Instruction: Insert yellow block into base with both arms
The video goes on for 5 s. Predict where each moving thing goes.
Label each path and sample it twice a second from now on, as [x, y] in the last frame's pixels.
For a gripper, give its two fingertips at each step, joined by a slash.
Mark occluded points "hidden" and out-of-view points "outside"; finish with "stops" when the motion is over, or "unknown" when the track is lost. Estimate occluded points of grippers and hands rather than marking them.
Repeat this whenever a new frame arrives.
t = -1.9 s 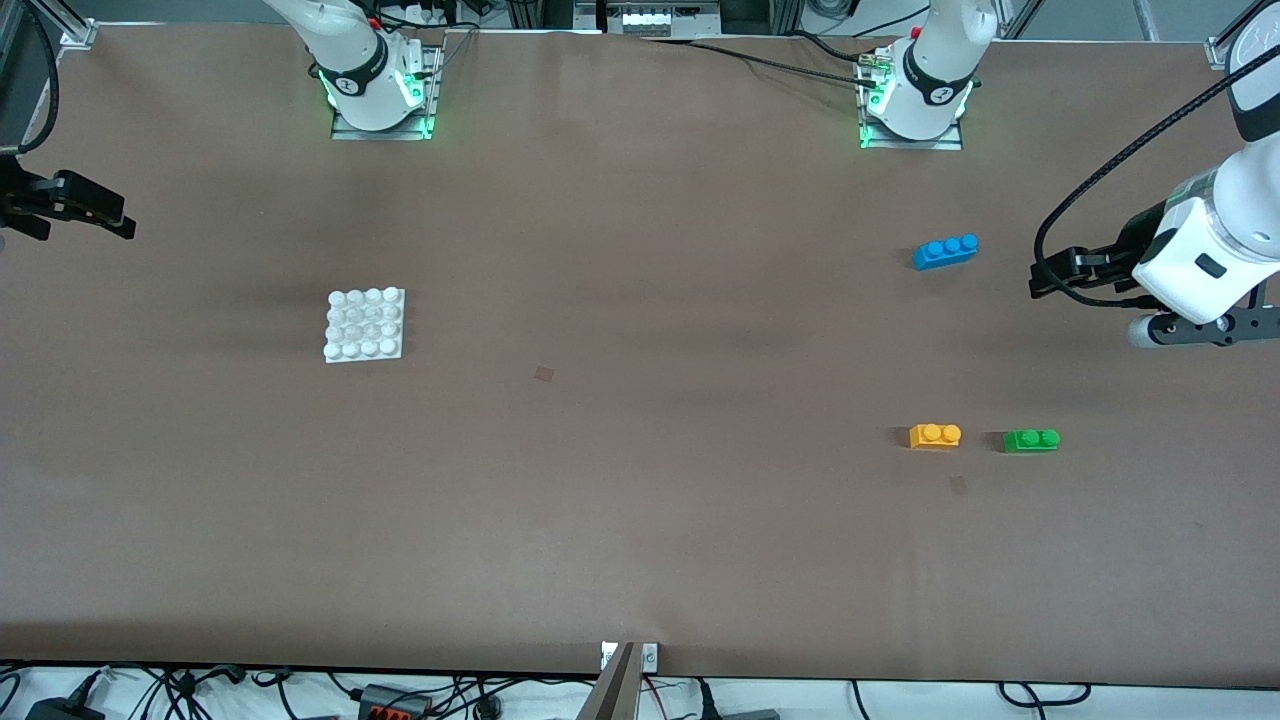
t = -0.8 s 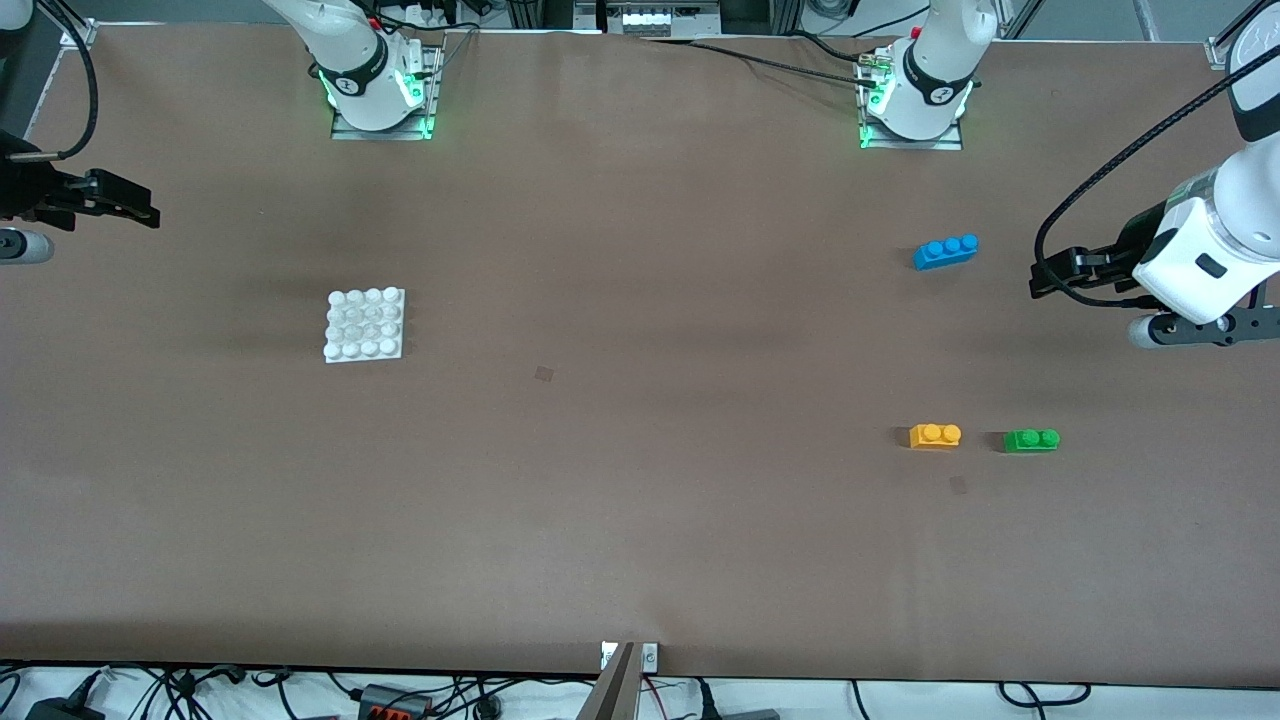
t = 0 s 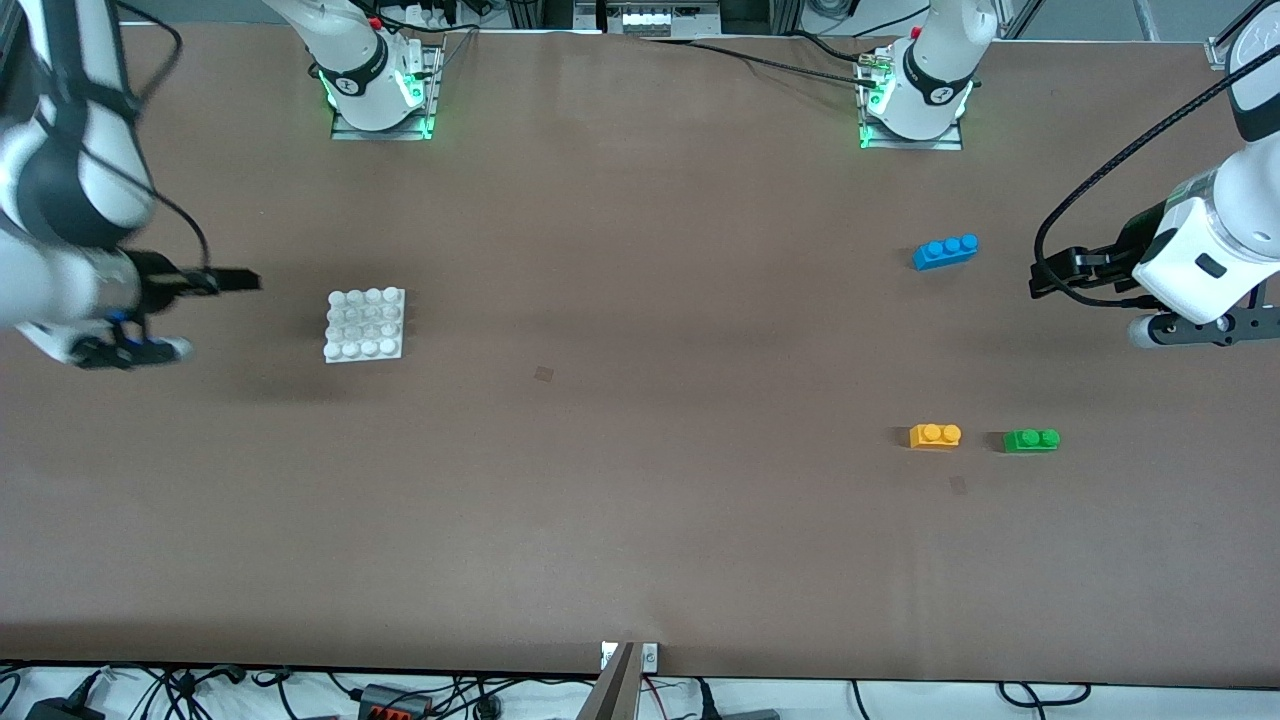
white studded base: [364, 324] [364, 324] [364, 324] [364, 324] [365, 324] [366, 324] [386, 323] [418, 321] [466, 323] [548, 333] [611, 336]
yellow block: [934, 436] [934, 436] [934, 436] [934, 436] hidden hidden hidden hidden [934, 436] [934, 436] [910, 419]
robot's left gripper: [1033, 291]/[1110, 286] [1019, 285]/[1096, 282] [955, 393]/[1021, 391] [926, 446]/[983, 448] [920, 453]/[975, 456] [913, 446]/[967, 449] [909, 441]/[962, 445] [909, 437]/[960, 441] [914, 437]/[956, 440] [916, 437]/[954, 440] [903, 411]/[944, 415]
robot's right gripper: [195, 286]/[254, 282] [277, 320]/[325, 320] [322, 328]/[369, 325] [323, 325]/[369, 324] [326, 326]/[363, 325] [329, 325]/[360, 325] [332, 325]/[363, 325] [360, 325]/[392, 321] [432, 322]/[465, 320] [513, 328]/[546, 331] [578, 334]/[611, 337]

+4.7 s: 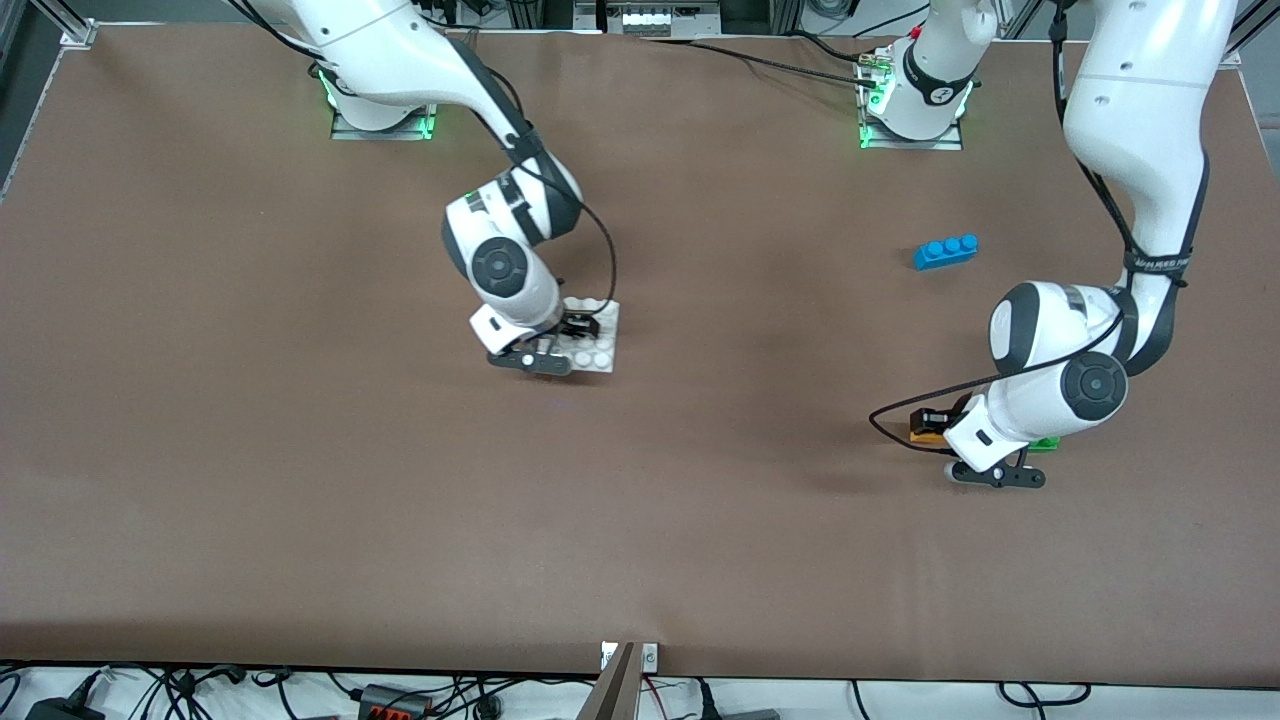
white studded base: [576, 336] [627, 336] [645, 336] stops
yellow block: [934, 436] [898, 411] [856, 399] [832, 386] [772, 368] hidden hidden hidden hidden hidden hidden
robot's left gripper: [916, 430]/[955, 434] [876, 404]/[916, 408] [834, 392]/[874, 396] [814, 385]/[853, 386] [754, 366]/[793, 363] [650, 338]/[687, 332] [645, 341]/[682, 334] [628, 320]/[664, 315] [629, 318]/[665, 315] [630, 319]/[666, 317] [637, 324]/[673, 322]
robot's right gripper: [540, 331]/[573, 336] [591, 332]/[623, 334] [607, 333]/[639, 334] [589, 339]/[630, 341] [484, 319]/[544, 321] [324, 277]/[393, 277] [170, 248]/[248, 250] [138, 249]/[217, 250] [117, 258]/[197, 255] [74, 270]/[150, 261] [54, 239]/[132, 230]

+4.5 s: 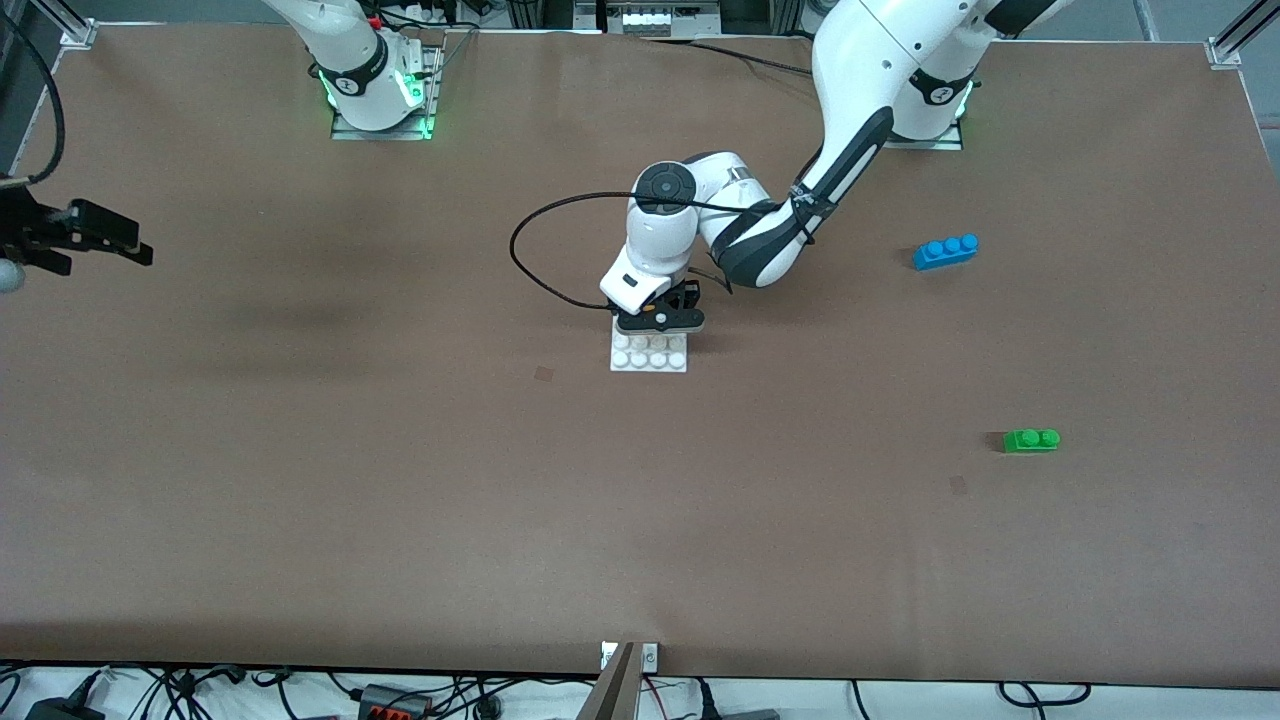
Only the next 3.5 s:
robot's left gripper: [630, 319]/[666, 317] [637, 324]/[673, 322] [658, 330]/[713, 320] [793, 389]/[852, 372] [944, 418]/[1008, 409] [1042, 349]/[1116, 335] [1042, 297]/[1118, 283] [1037, 294]/[1112, 280]
robot's right gripper: [72, 267]/[147, 258] [54, 239]/[132, 230] [46, 236]/[124, 229] [52, 234]/[128, 233] [55, 234]/[130, 234] stops

